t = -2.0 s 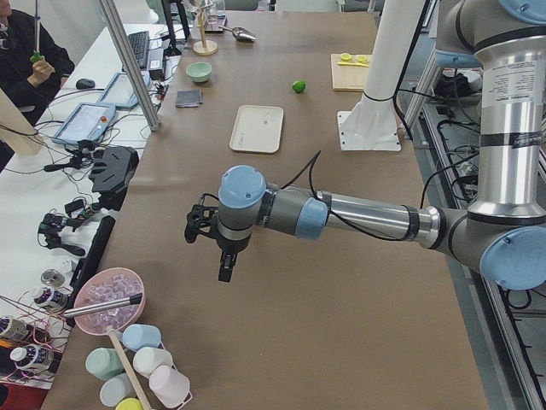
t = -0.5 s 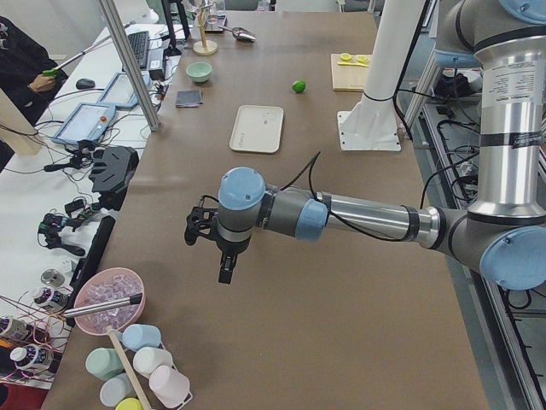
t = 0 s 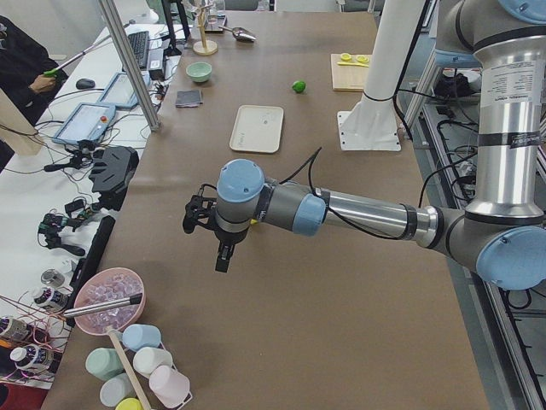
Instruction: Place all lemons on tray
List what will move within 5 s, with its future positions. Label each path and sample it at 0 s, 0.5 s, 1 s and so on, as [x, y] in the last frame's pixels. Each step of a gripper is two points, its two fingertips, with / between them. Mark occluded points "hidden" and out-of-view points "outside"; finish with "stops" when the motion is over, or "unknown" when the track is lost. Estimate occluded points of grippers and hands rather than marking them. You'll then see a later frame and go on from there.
robot's left gripper: [222, 266]/[230, 236] [216, 245]/[231, 219] [214, 221]/[232, 200] [221, 206]/[242, 190] [223, 201]/[243, 189] [225, 206]/[245, 195] [229, 208]/[249, 198] [233, 213]/[252, 202] [234, 219]/[254, 208] [246, 215]/[258, 204] [249, 193]/[258, 180]
robot's right gripper: [273, 12]/[274, 6] [268, 10]/[268, 4] [267, 21]/[264, 15] [267, 30]/[263, 26] [265, 35]/[260, 30] [265, 41]/[258, 37] [267, 46]/[260, 42] [268, 51]/[261, 48] [268, 54]/[262, 51] [267, 55]/[261, 51] [269, 63]/[263, 59]

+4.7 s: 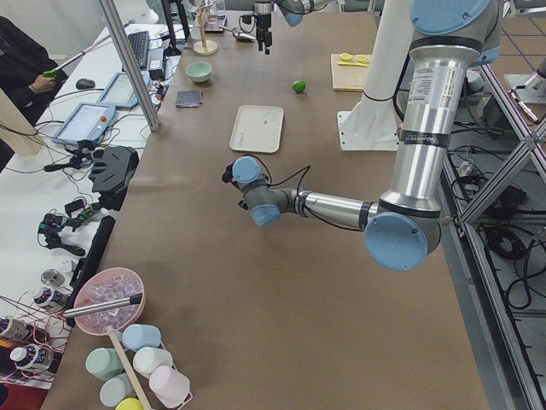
robot's left gripper: [251, 204]/[260, 191] [245, 184]/[254, 171] [236, 163]/[242, 148] [234, 145]/[238, 131] [237, 140]/[241, 126] [241, 139]/[245, 126] [241, 139]/[245, 126] [241, 136]/[245, 124] [249, 137]/[252, 126] [249, 139]/[254, 123] [238, 138]/[244, 121]
robot's right gripper: [268, 57]/[261, 53] [273, 71]/[267, 66] [282, 81]/[277, 75] [293, 86]/[290, 79] [305, 93]/[301, 86] [304, 93]/[301, 88] [298, 87]/[296, 84] [283, 93]/[281, 90] [272, 97]/[271, 93] [265, 103]/[264, 99] [260, 111]/[259, 106]

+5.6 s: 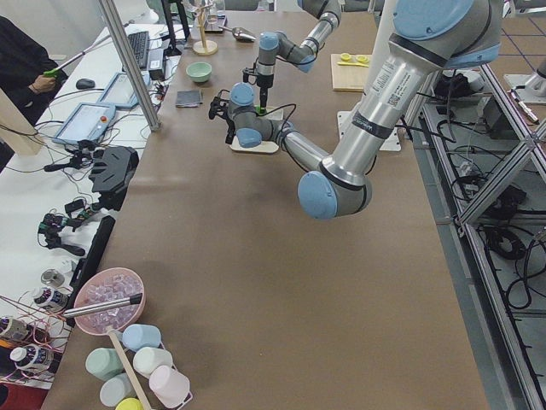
robot's left gripper: [229, 142]/[235, 124] [215, 154]/[222, 136] [199, 211]/[212, 192] [199, 288]/[211, 262] [216, 312]/[222, 279] [225, 286]/[229, 253] [228, 275]/[232, 244] [228, 274]/[232, 243] [228, 276]/[232, 244] [230, 280]/[233, 249] [230, 283]/[233, 252]
robot's right gripper: [261, 114]/[261, 107] [251, 94]/[249, 87] [244, 62]/[240, 56] [243, 32]/[238, 25] [262, 4]/outside [279, 3]/outside stops

